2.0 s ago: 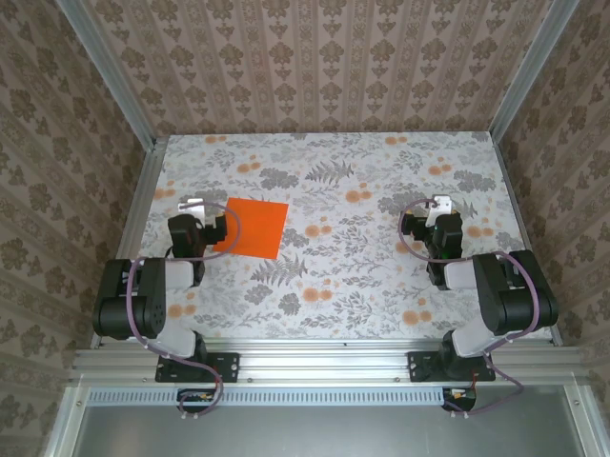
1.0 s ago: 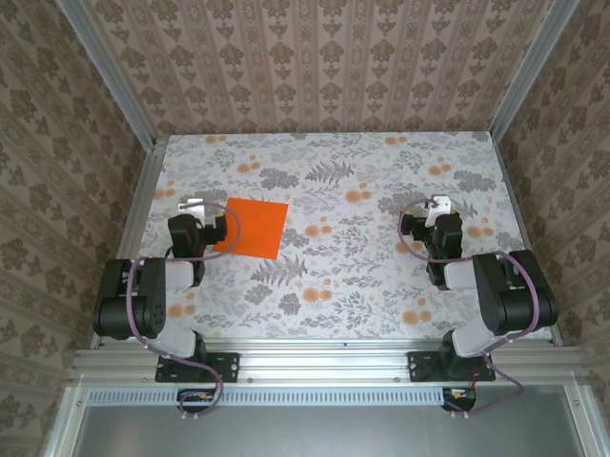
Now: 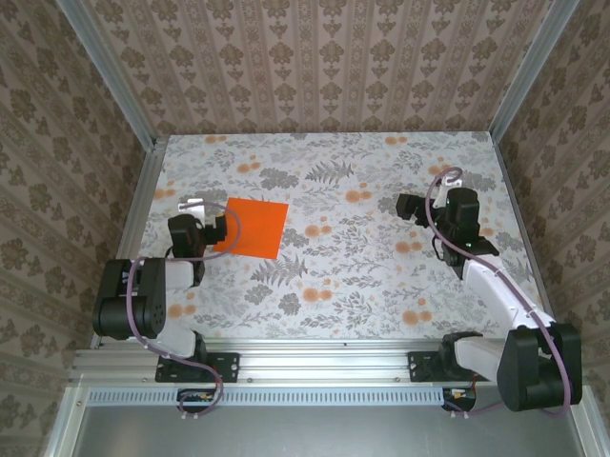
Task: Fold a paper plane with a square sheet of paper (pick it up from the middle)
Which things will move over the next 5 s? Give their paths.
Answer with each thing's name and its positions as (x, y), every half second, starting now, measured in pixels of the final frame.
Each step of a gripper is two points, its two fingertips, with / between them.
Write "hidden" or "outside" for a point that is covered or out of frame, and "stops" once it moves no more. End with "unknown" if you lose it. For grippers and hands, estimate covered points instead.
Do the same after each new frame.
orange square paper sheet: (251, 228) (251, 228) (251, 228) (251, 228) (281, 237) (336, 234) (336, 235) (351, 248) stops
robot's left gripper: (183, 217)/(216, 216) (178, 205)/(213, 204) (147, 218)/(181, 201) (168, 243)/(198, 227) (199, 254)/(225, 240) (242, 267)/(274, 264) (234, 261)/(265, 259) (235, 268)/(266, 266) (267, 248)/(298, 247) (268, 243)/(298, 239) (262, 237)/(292, 231)
robot's right gripper: (403, 196)/(434, 201) (327, 217)/(346, 226) (263, 220)/(284, 222) (239, 231)/(261, 231) (274, 245)/(295, 241) (330, 242)/(351, 237) (300, 245)/(320, 243) (314, 263)/(334, 261) (334, 242)/(365, 236) (333, 246)/(366, 244) (329, 250)/(360, 247)

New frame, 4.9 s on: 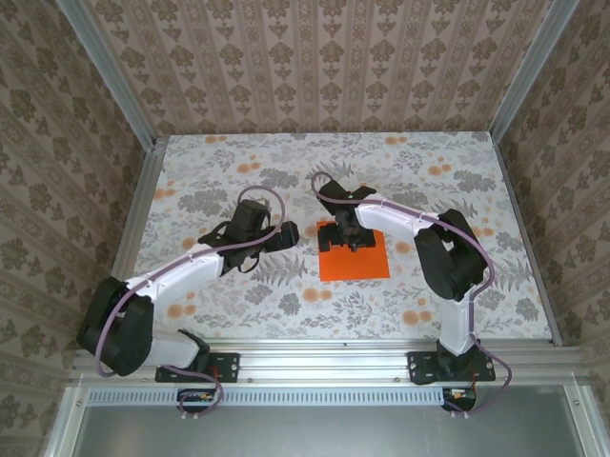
robot's left gripper: (262, 238)/(292, 232) (267, 239)/(297, 233) (272, 239)/(301, 234) (274, 240)/(303, 236) (276, 237)/(305, 234) (283, 240)/(312, 239) (282, 241)/(312, 239) (281, 238)/(311, 237) (273, 234)/(303, 231) (293, 232)/(322, 231) (307, 239)/(330, 239)
robot's right gripper: (328, 248)/(359, 245) (329, 250)/(361, 247) (332, 251)/(363, 249) (332, 252)/(363, 251) (333, 252)/(364, 250) (335, 250)/(366, 248) (336, 251)/(366, 249) (343, 249)/(362, 248) (326, 233)/(341, 236) (347, 254)/(364, 264) (360, 255)/(378, 262)

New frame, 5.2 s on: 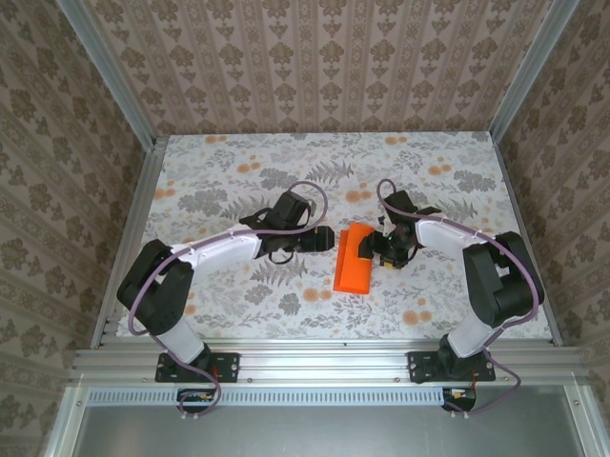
robot's left gripper: (307, 242)/(330, 241) (310, 238)/(331, 237) (309, 239)/(330, 238) (309, 239)/(330, 238) (309, 242)/(330, 241) (309, 243)/(330, 242) (310, 243)/(329, 242) (318, 245)/(327, 244) (338, 245)/(338, 245) (341, 252)/(341, 252) (341, 254)/(341, 254)

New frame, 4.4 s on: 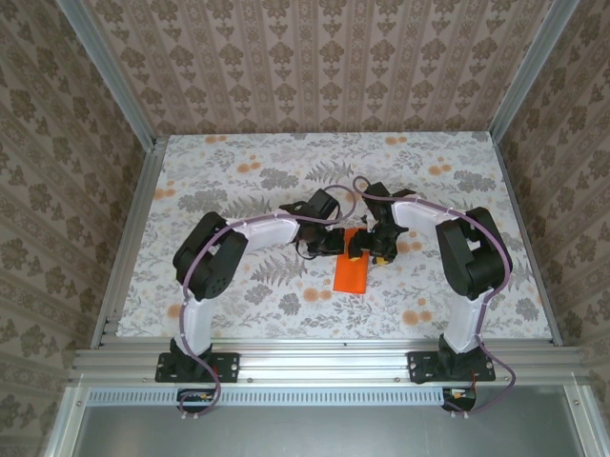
robot's right gripper: (353, 260)/(373, 263) (353, 260)/(373, 263) (353, 252)/(376, 256) (352, 250)/(356, 252) (353, 257)/(359, 260) (356, 261)/(363, 264) (355, 260)/(361, 263) (356, 271)/(363, 275) (357, 276)/(363, 280) (356, 278)/(362, 282) (356, 285)/(362, 290)

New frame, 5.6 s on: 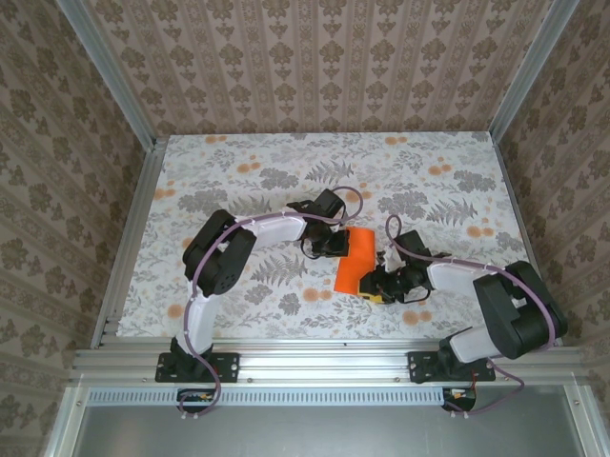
robot's right gripper: (357, 293)/(364, 297) (361, 266)/(369, 269) (361, 258)/(367, 262) (358, 240)/(364, 245) (360, 246)/(367, 251) (359, 235)/(366, 240) (360, 233)/(367, 238) (363, 232)/(370, 238) (366, 229)/(373, 235) (368, 227)/(376, 232) (361, 272)/(368, 278)

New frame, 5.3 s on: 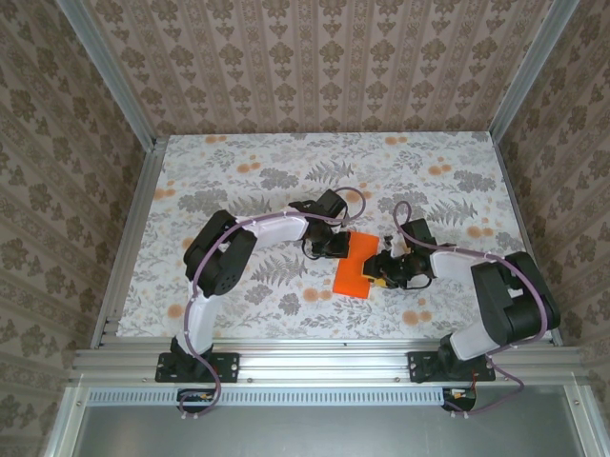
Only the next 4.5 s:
robot's left gripper: (343, 257)/(344, 257) (344, 258)/(344, 258) (344, 259)/(344, 259) (339, 258)/(344, 259) (318, 242)/(332, 239) (322, 252)/(336, 249) (325, 253)/(339, 250) (329, 255)/(343, 252) (332, 257)/(345, 255) (336, 261)/(348, 259)
robot's right gripper: (361, 274)/(369, 279) (355, 286)/(363, 291) (356, 287)/(364, 291) (364, 280)/(376, 286) (365, 260)/(382, 268) (358, 259)/(374, 268) stops

